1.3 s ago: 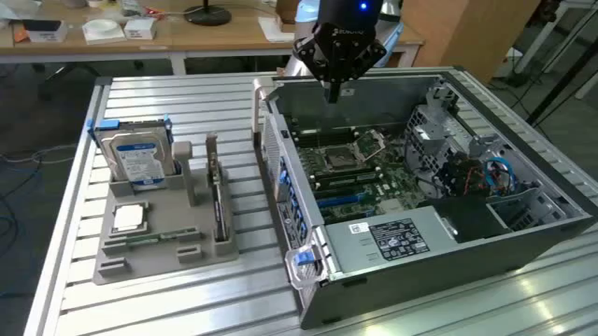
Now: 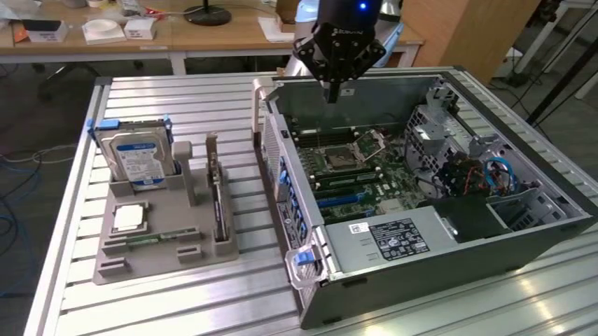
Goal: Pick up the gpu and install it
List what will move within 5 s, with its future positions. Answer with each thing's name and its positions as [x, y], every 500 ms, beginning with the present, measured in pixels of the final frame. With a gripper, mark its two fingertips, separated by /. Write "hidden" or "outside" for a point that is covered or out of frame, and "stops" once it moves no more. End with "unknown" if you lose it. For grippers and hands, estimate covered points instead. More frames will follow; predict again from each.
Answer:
gripper: [329, 100]/[329, 100] [327, 100]/[327, 100] [325, 101]/[325, 101] [323, 101]/[322, 101] [320, 101]/[320, 101] [317, 101]/[317, 101] [314, 102]/[313, 102] [311, 102]/[310, 102] [307, 102]/[306, 102] [303, 103]/[303, 103] [299, 103]/[298, 103]

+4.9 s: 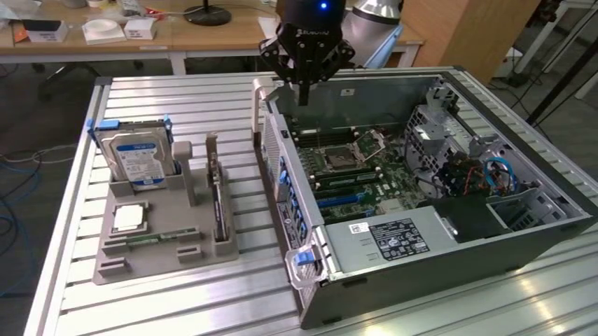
gripper: [300, 103]/[299, 103] [295, 104]/[295, 104] [291, 104]/[291, 104] [286, 104]/[286, 105] [280, 105]/[280, 105] [275, 106]/[274, 106] [270, 106]/[269, 106] [265, 107]/[264, 107] [260, 107]/[259, 107] [255, 108]/[254, 108] [250, 109]/[249, 109]

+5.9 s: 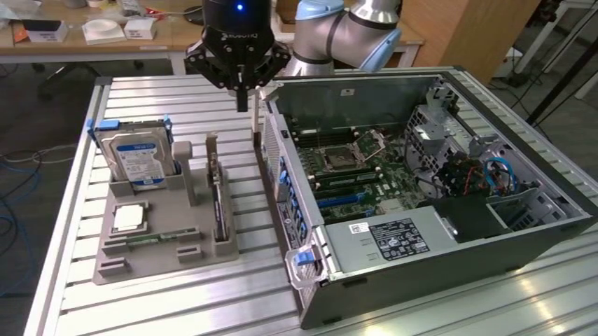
gripper: [241, 110]/[241, 110] [236, 110]/[236, 110] [232, 111]/[231, 111] [226, 111]/[226, 111] [221, 112]/[220, 112] [215, 113]/[214, 113] [213, 113]/[213, 113] [213, 113]/[213, 113] [216, 113]/[210, 113] [224, 112]/[202, 113] [227, 112]/[199, 113]

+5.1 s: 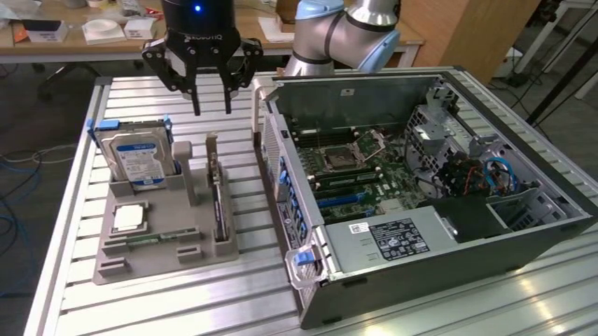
gripper: [227, 112]/[199, 113] [226, 112]/[199, 113] [226, 112]/[199, 113] [227, 113]/[199, 114] [227, 116]/[200, 118] [227, 119]/[200, 121] [227, 123]/[201, 124] [227, 126]/[201, 127] [228, 129]/[201, 131] [228, 132]/[202, 134] [228, 136]/[202, 137]

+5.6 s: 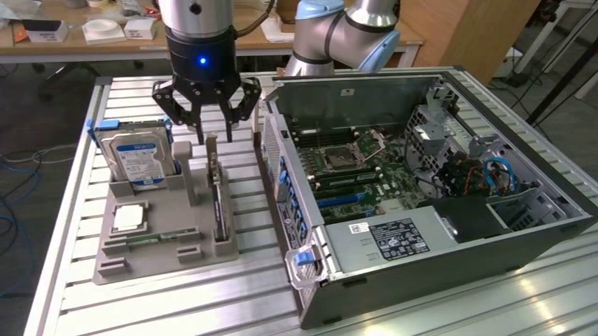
gripper: [228, 140]/[203, 142] [228, 144]/[203, 145] [228, 145]/[204, 147] [228, 145]/[204, 147] [228, 145]/[204, 147] [229, 149]/[204, 151] [230, 156]/[205, 158] [230, 161]/[205, 163] [228, 164]/[203, 166] [227, 168]/[202, 170] [227, 173]/[203, 176]

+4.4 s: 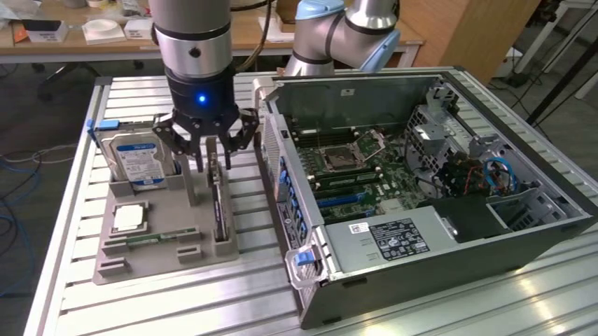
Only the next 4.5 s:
gripper: [227, 167]/[202, 169] [227, 172]/[203, 174] [228, 178]/[203, 180] [228, 185]/[204, 187] [229, 190]/[204, 192] [229, 193]/[204, 196] [229, 196]/[205, 198] [229, 199]/[205, 202] stops

